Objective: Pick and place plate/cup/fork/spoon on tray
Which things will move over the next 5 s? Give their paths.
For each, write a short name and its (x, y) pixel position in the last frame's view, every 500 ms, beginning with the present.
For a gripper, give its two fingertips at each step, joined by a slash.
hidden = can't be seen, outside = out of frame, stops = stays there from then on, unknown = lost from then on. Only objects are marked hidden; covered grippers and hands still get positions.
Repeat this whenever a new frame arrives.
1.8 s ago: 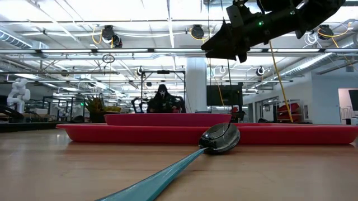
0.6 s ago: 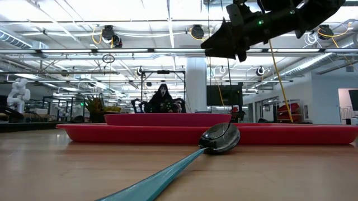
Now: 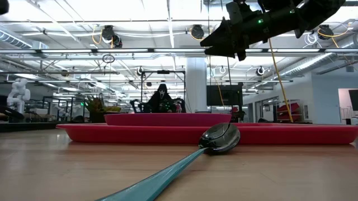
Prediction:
green textured cup: hidden hidden (54, 64) (99, 69) (122, 78) (131, 87) (134, 93) (137, 98) stops
robot's left gripper: outside outside (64, 51)/(64, 51) (109, 54)/(109, 54) (127, 71)/(127, 71) (134, 72)/(134, 72) (134, 89)/(134, 89) (138, 89)/(138, 89) stops
robot's right gripper: (201, 44)/(206, 52) (201, 45)/(206, 52) (202, 48)/(206, 55) (207, 57)/(208, 62) (222, 35)/(223, 39) (238, 15)/(243, 19) (241, 15)/(247, 18) stops

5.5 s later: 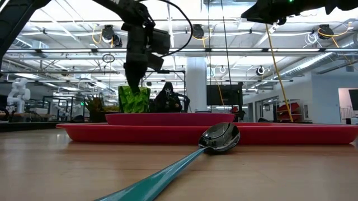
robot's left gripper: (135, 96)/(135, 96) (139, 97)/(139, 97) (139, 97)/(139, 96) (137, 97)/(138, 96) (135, 95)/(136, 94) (137, 87)/(137, 86) (153, 52)/(155, 49) (138, 54)/(137, 49) (100, 89)/(95, 87) (104, 104)/(98, 103) (104, 114)/(98, 115)
robot's right gripper: (242, 16)/(248, 19) (242, 16)/(248, 19) (242, 16)/(248, 19) (242, 16)/(248, 19) (242, 16)/(247, 19) (242, 16)/(247, 19) (239, 19)/(244, 22) (224, 46)/(226, 48) (225, 41)/(228, 42) (229, 39)/(233, 39) (234, 46)/(238, 47)

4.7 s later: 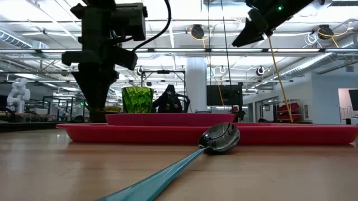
pink plate: (170, 122) (170, 122) (172, 122) (173, 122) (173, 121) (175, 122) (177, 122) stops
robot's left gripper: (103, 110)/(96, 111) (107, 114)/(99, 115) (116, 115)/(109, 116) (108, 116)/(101, 118) (113, 115)/(105, 116) (111, 119)/(103, 120) (115, 118)/(108, 119) (98, 120)/(89, 121) (100, 119)/(94, 120) (99, 119)/(92, 120) (90, 117)/(83, 121)
robot's right gripper: (233, 44)/(237, 45) (235, 48)/(239, 48) (236, 49)/(240, 49) (237, 49)/(240, 50) (238, 51)/(242, 51) (238, 51)/(241, 51) (238, 51)/(241, 51) (239, 42)/(240, 44) (256, 53)/(256, 53) (279, 76)/(281, 73) (279, 97)/(282, 93)

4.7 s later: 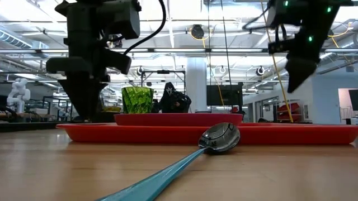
green textured cup: (138, 105) (138, 105) (138, 105) (138, 105) (138, 105) (134, 105) (134, 105) (133, 105) (131, 105) stops
pink plate: (178, 122) (178, 122) (178, 122) (178, 122) (178, 122) (174, 122) (174, 122) (172, 122) (168, 122) stops
red tray: (208, 133) (208, 133) (208, 133) (208, 133) (208, 133) (204, 134) (204, 134) (202, 134) (199, 134) stops
robot's right gripper: (289, 91)/(291, 86) (275, 102)/(279, 98) (271, 117)/(275, 114) (271, 122)/(275, 119) (268, 123)/(272, 120) (264, 123)/(268, 120) (262, 122)/(266, 120) (261, 122)/(265, 120) (264, 121)/(267, 117) (264, 105)/(268, 104) (284, 110)/(289, 110)

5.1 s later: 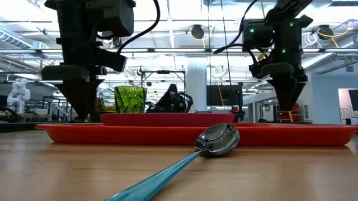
green textured cup: (130, 105) (129, 105) (127, 105) (126, 105) (129, 105) (131, 105) (128, 105) (123, 105) stops
pink plate: (167, 122) (165, 122) (163, 122) (162, 122) (165, 122) (169, 122) (163, 122) (153, 122) (159, 122) (158, 122) (156, 122)
red tray: (199, 134) (196, 134) (193, 134) (192, 134) (196, 134) (200, 134) (193, 134) (182, 135) (188, 134) stops
robot's left gripper: (92, 115)/(86, 120) (87, 126)/(79, 132) (87, 131)/(78, 136) (88, 132)/(79, 137) (88, 132)/(80, 137) (78, 135)/(66, 138) (69, 143)/(53, 145) (57, 140)/(41, 144) (69, 139)/(55, 142) (63, 140)/(47, 142) (66, 137)/(49, 139)
robot's right gripper: (285, 110)/(290, 110) (285, 109)/(291, 109) (296, 122)/(301, 120) (287, 124)/(292, 122) (292, 124)/(297, 122) (299, 125)/(302, 122) (298, 125)/(301, 122) (300, 125)/(303, 122) (300, 125)/(303, 122) (300, 124)/(302, 121) (295, 119)/(298, 116)

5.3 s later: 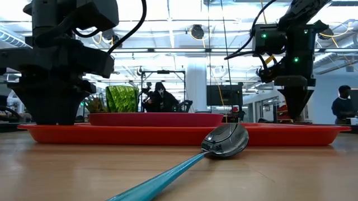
robot's left gripper: (68, 137)/(52, 138) (86, 119)/(70, 119) (117, 65)/(112, 63) (124, 41)/(121, 36) (116, 30)/(102, 17) (104, 32)/(87, 11) (141, 37)/(141, 12) (146, 69)/(159, 43) stops
robot's right gripper: (294, 118)/(297, 116) (293, 118)/(297, 115) (272, 94)/(275, 94) (299, 69)/(303, 73) (301, 16)/(290, 43) outside outside outside outside outside outside

